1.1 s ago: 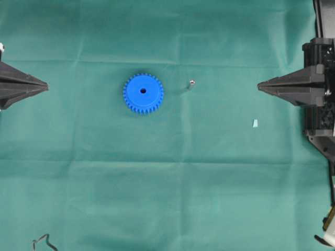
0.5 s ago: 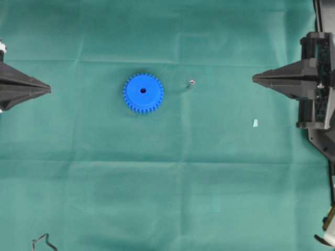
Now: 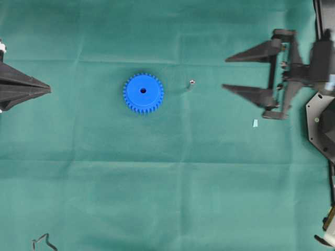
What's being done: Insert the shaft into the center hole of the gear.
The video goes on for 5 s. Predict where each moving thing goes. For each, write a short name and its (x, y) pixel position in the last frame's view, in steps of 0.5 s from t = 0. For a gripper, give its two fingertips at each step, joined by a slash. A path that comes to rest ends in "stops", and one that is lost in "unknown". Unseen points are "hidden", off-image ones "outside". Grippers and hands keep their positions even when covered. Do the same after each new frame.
small metal shaft: (191, 84) (191, 84) (191, 84) (191, 84) (191, 84) (192, 81) (188, 79) (165, 83) (143, 87) (142, 90) (141, 87)
robot's right gripper: (224, 89)/(228, 54) (191, 87)/(198, 59) (188, 87)/(197, 63) (188, 87)/(196, 67) (188, 83)/(190, 78) (189, 80)/(191, 75) (191, 79)/(193, 73) (157, 86)/(158, 80) (140, 88)/(142, 82) (137, 91)/(139, 85) (136, 85)/(138, 79)

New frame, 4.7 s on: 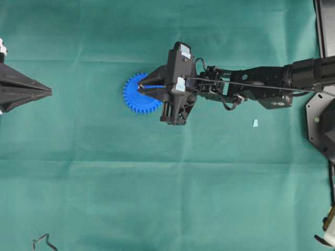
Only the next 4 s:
robot's right gripper: (136, 88)/(138, 82) (136, 85)/(138, 79) (136, 89)/(138, 83) (137, 92)/(138, 87) (136, 95)/(139, 85) (133, 101)/(142, 72) (156, 87)/(163, 51) (207, 84)/(212, 45) (223, 87)/(227, 49)

